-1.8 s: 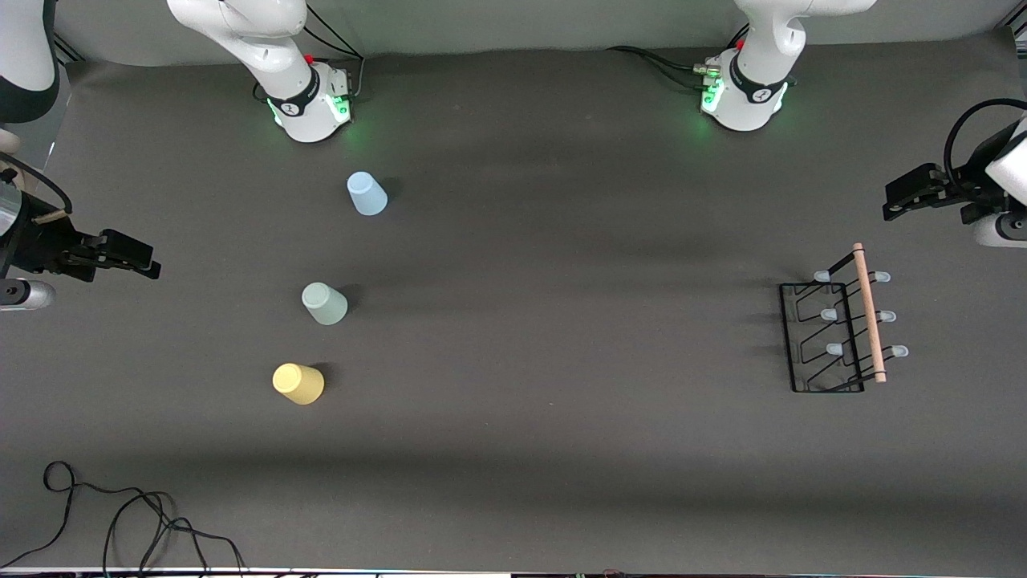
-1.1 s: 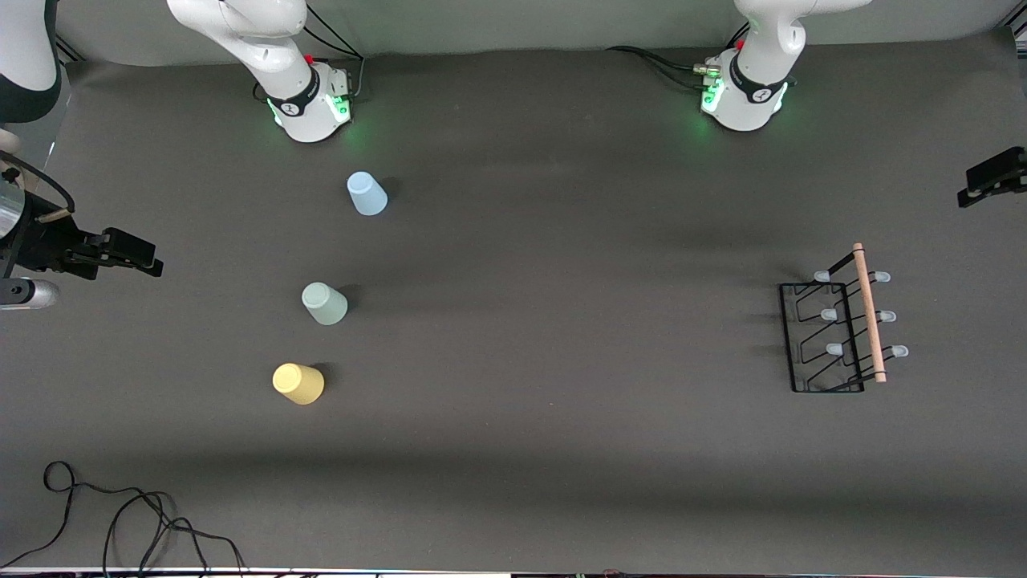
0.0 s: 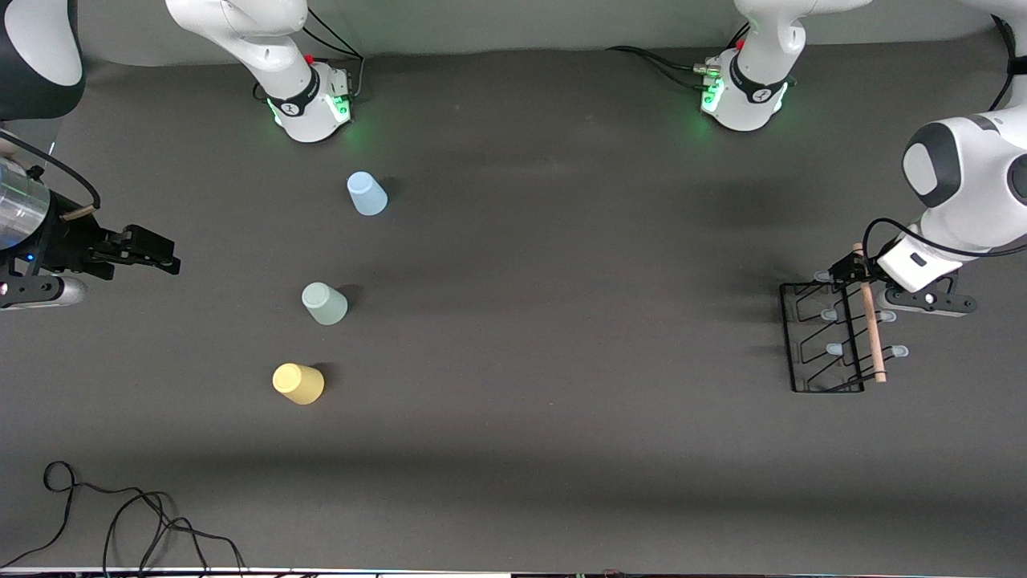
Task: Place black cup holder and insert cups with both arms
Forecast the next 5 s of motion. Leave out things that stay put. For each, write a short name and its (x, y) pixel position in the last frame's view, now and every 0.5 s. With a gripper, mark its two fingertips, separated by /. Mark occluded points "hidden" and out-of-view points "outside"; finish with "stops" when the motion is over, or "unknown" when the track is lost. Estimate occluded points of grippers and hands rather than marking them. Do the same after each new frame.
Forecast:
black wire cup holder with wooden handle: (839, 326) (839, 326) (846, 326) (889, 302) (764, 302) (639, 302) (533, 294) (492, 293) (484, 295) stops
robot's left gripper: (839, 285)/(887, 290) (861, 298)/(874, 299) (870, 299)/(879, 300) (940, 271)/(951, 272) (875, 273)/(885, 273) (663, 268)/(673, 268) (509, 244)/(518, 244) (484, 257)/(492, 257) (473, 263)/(481, 263) (461, 264)/(497, 265) (571, 264)/(632, 261)
robot's right gripper: (115, 273)/(176, 268) (114, 273)/(175, 268) (107, 275)/(169, 271) (107, 276)/(166, 273) (108, 277)/(167, 274) (116, 280)/(174, 276) (118, 276)/(177, 272) (156, 299)/(209, 296) (204, 310)/(251, 308) (261, 289)/(304, 289) (289, 299)/(330, 302)

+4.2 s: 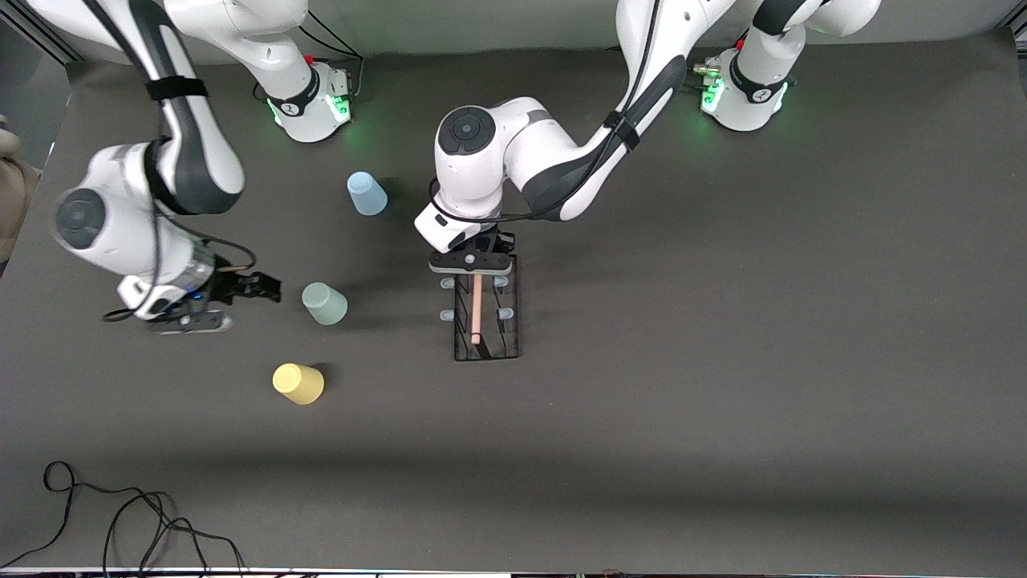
pale green cup: (324, 303) (324, 303) (324, 303) (323, 304) (315, 306) (332, 299) (393, 275) (441, 256) (439, 254) (451, 255) (451, 255)
robot's left gripper: (471, 263)/(481, 264) (472, 266)/(523, 264) (648, 258)/(711, 256) (818, 236)/(884, 236) (877, 232)/(943, 228) (902, 223)/(976, 220) stops
robot's right gripper: (231, 301)/(276, 299) (274, 291)/(316, 294) (288, 299)/(330, 301) (295, 295)/(331, 297) (299, 300)/(327, 302) (291, 293)/(323, 295) (391, 263)/(422, 268) (418, 240)/(450, 244) (417, 240)/(448, 244) (400, 249)/(442, 255) (275, 298)/(318, 297)

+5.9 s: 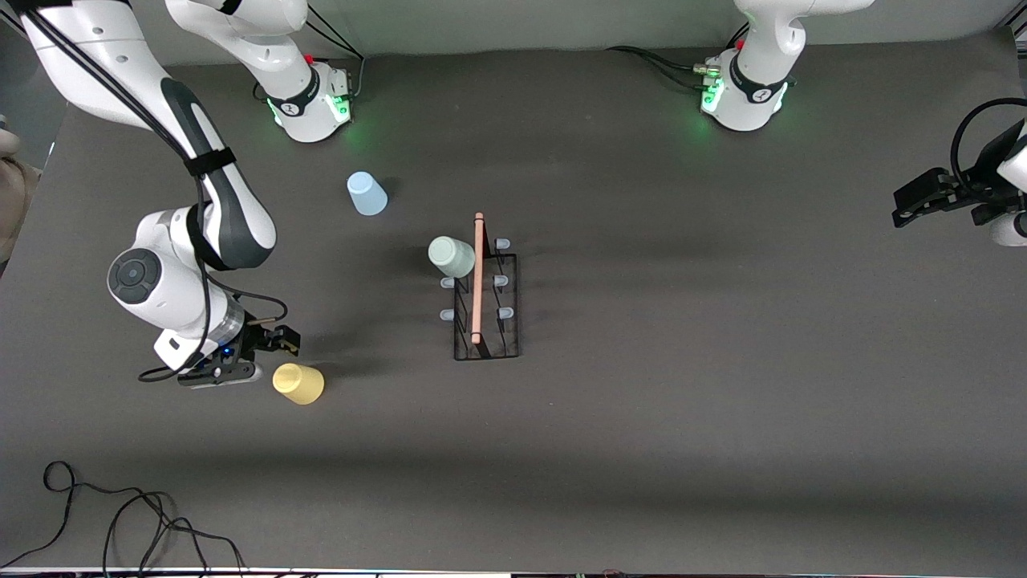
yellow cup: (298, 384) (298, 386) (296, 387) (298, 389) (321, 392) (356, 373) (387, 354) (415, 340) (443, 326) (452, 321) (452, 321)
robot's right gripper: (254, 357)/(294, 352) (259, 376)/(298, 371) (272, 380)/(310, 377) (277, 383)/(305, 381) (288, 389)/(316, 387) (341, 362)/(372, 364) (387, 318)/(418, 320) (419, 312)/(450, 314) (410, 315)/(449, 318) (312, 310)/(361, 313) (170, 287)/(222, 289)

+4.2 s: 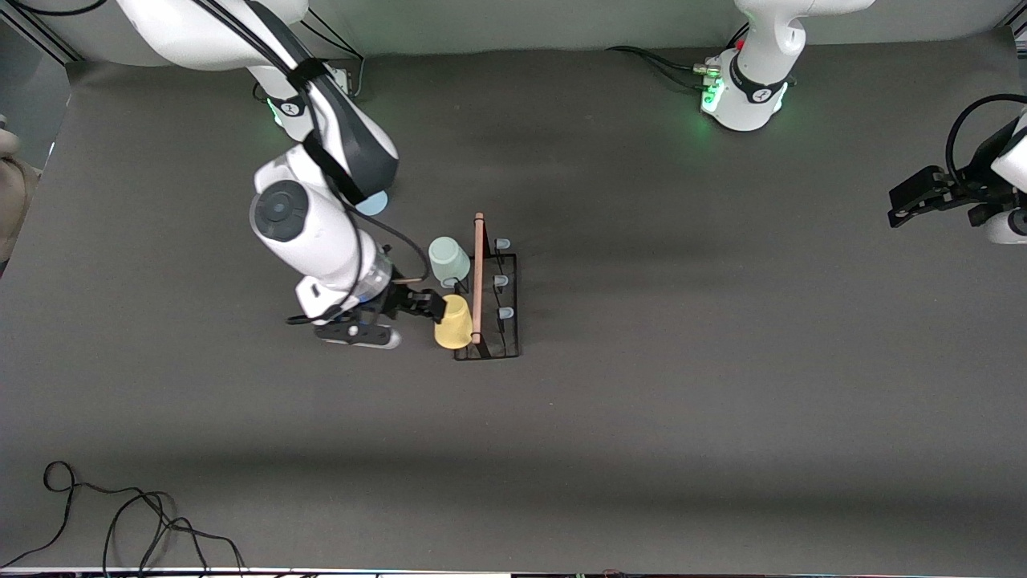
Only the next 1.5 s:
robot's right gripper: (395, 315)/(437, 320) (257, 305)/(308, 306) (147, 267)/(201, 269) (76, 227)/(138, 231)

